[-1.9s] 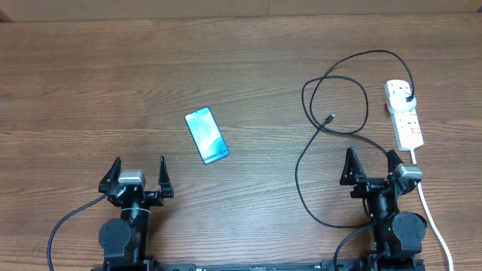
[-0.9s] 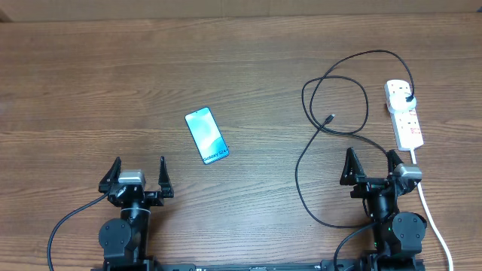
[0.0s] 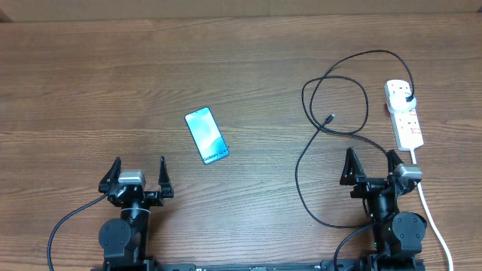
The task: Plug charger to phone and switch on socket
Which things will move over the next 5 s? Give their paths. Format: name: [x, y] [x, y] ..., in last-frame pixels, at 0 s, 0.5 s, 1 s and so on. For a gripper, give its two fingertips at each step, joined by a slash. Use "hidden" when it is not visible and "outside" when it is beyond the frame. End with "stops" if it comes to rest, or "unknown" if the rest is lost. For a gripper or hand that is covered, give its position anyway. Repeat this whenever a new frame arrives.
robot's left gripper: [120, 160]/[162, 159] [120, 160]/[162, 159] [120, 160]/[162, 159] [120, 160]/[162, 159] [120, 160]/[162, 159] [120, 160]/[162, 159] [120, 160]/[162, 159] [120, 160]/[162, 159] [119, 158]/[161, 157] [94, 150]/[145, 148] [79, 108]/[136, 109]

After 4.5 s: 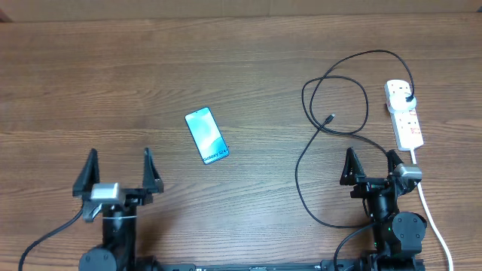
robot's left gripper: [94, 150]/[145, 148] [79, 108]/[136, 109] [125, 58]/[175, 59] [172, 104]/[213, 108] [183, 127]/[219, 117] [188, 140]/[220, 129] [191, 138]/[222, 126] [191, 136]/[222, 123] [190, 140]/[221, 126] stops

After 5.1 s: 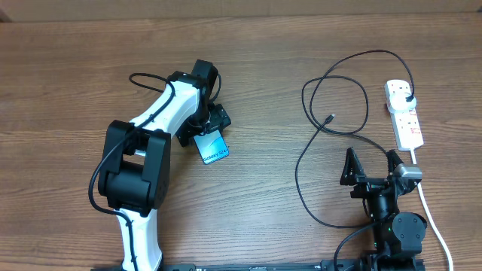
blue-screen smartphone: [207, 135] [207, 135] [207, 135] [206, 136] [204, 138] [205, 140] [205, 144] [208, 143] [214, 146] [220, 151] [238, 151]
robot's left gripper: [192, 143]/[221, 129] [194, 145]/[222, 130] [193, 145]/[222, 130] [192, 148]/[221, 134] [194, 148]/[218, 136] [194, 149]/[218, 138] [195, 153]/[218, 142] [198, 151]/[221, 142] [203, 154]/[228, 145] [211, 157]/[235, 148] [230, 159]/[251, 146]

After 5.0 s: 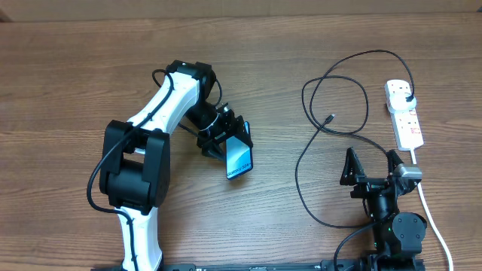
blue-screen smartphone: [238, 151] [250, 151] stops
robot's left gripper: [230, 159]/[251, 146] [242, 160]/[260, 143] stops
robot's right gripper: [352, 149]/[390, 151] [352, 149]/[390, 151] [352, 149]/[390, 151] [352, 149]/[390, 151] [352, 149]/[390, 151] [340, 153]/[365, 152] [320, 168]/[336, 161] [332, 164]/[355, 165] [338, 138]/[365, 150] [324, 121]/[345, 137] [284, 143]/[316, 154]

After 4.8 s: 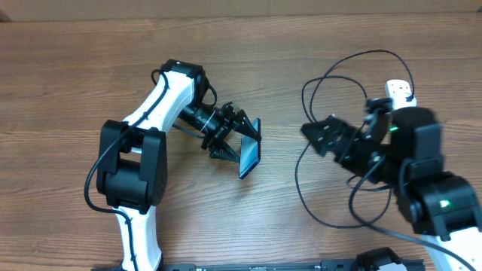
blue-screen smartphone: [250, 148] [251, 147] [251, 147] [251, 147] [251, 147] [251, 147] [251, 147] [251, 147] [282, 141] [317, 136] [307, 136]
robot's left gripper: [243, 158]/[260, 139] [244, 156]/[260, 137] [244, 156]/[261, 137] [244, 156]/[261, 137] [244, 156]/[261, 137] [244, 156]/[261, 137] [244, 156]/[261, 137] [244, 156]/[261, 137] [239, 148]/[254, 117] [207, 120]/[212, 90] [165, 154]/[196, 160]
robot's right gripper: [303, 131]/[330, 144] [266, 156]/[303, 167] [243, 160]/[279, 175] [241, 160]/[261, 169] [243, 157]/[254, 162] [250, 150]/[257, 155] [250, 153]/[255, 155] [252, 154]/[253, 154] [276, 154]/[276, 154] [326, 146]/[326, 146] [306, 145]/[306, 145]

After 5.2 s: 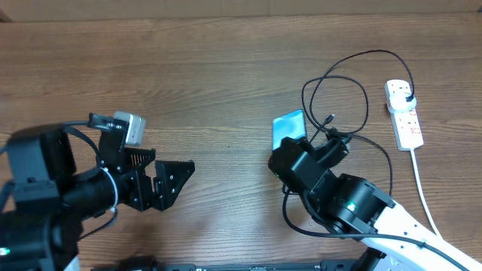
blue-screen smartphone: [291, 137] [264, 119] [265, 110] [242, 132] [234, 139] [234, 137] [231, 138] [227, 141] [225, 145] [223, 151] [223, 156]
robot's left gripper: [156, 155]/[192, 165] [188, 154]/[205, 138] [212, 154]/[213, 128] [216, 146]/[221, 123] [228, 142]/[232, 125] [229, 137]/[230, 131] [229, 136]/[230, 133] [228, 135]/[228, 134] [223, 146]/[223, 146] [222, 151]/[222, 151] [221, 153]/[221, 152]
robot's right gripper: [288, 144]/[288, 144] [274, 129]/[274, 129] [266, 124]/[266, 124] [246, 142]/[246, 142] [241, 144]/[241, 144] [235, 142]/[235, 142] [233, 144]/[233, 144] [232, 146]/[234, 154] [240, 162]/[257, 171] [278, 144]/[302, 158] [303, 135]/[318, 146]

